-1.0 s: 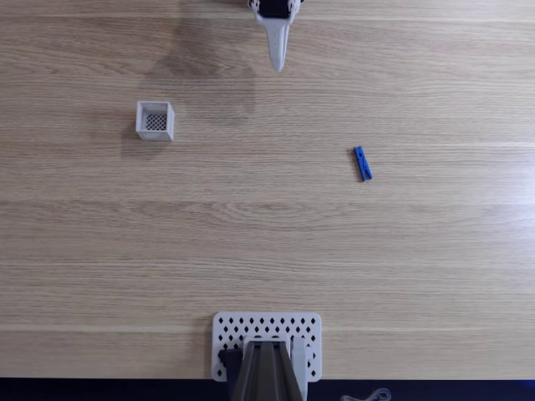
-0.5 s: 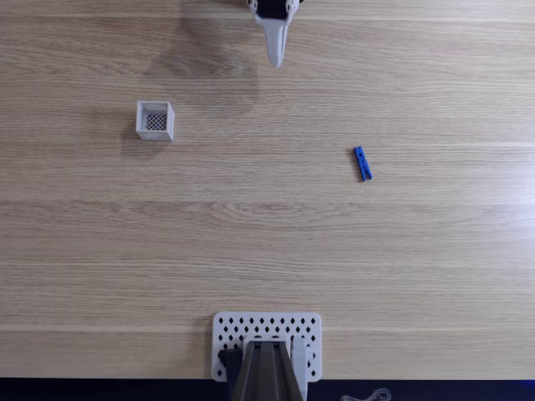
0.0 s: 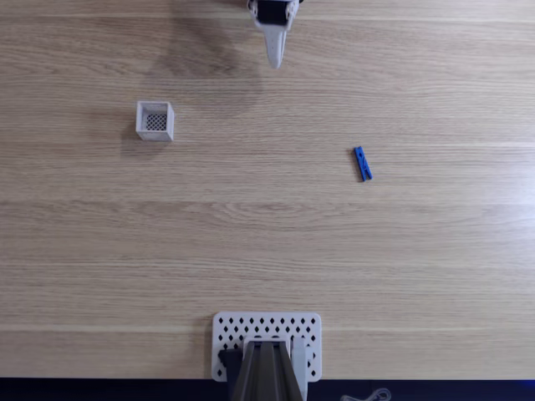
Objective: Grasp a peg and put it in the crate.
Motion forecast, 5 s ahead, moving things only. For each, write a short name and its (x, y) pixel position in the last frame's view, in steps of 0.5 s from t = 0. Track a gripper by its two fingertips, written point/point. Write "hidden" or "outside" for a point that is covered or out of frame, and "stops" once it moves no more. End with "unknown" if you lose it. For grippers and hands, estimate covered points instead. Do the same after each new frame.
blue clothes peg: (363, 164) (363, 164) (363, 164) (363, 164) (357, 164) (347, 165) (338, 166) (254, 140) (171, 115) (158, 110) (161, 112)
gripper: (277, 67)/(277, 67) (288, 90)/(288, 90) (340, 96)/(340, 96) (355, 138)/(372, 131) (348, 157)/(371, 149) (347, 156)/(350, 155) (333, 154)/(337, 154) (196, 109)/(199, 110) (169, 103)/(172, 105) (148, 112)/(151, 114) (147, 114)/(161, 122)

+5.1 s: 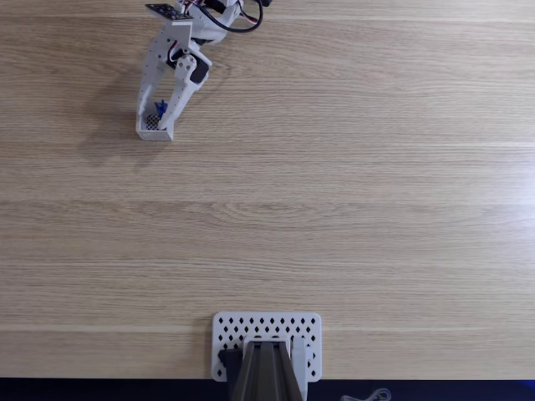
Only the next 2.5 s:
gripper: (147, 114)/(162, 124) (141, 112)/(141, 112) (199, 116)/(199, 116) (277, 76)/(277, 76) (277, 73)/(277, 73) (277, 69)/(277, 69)

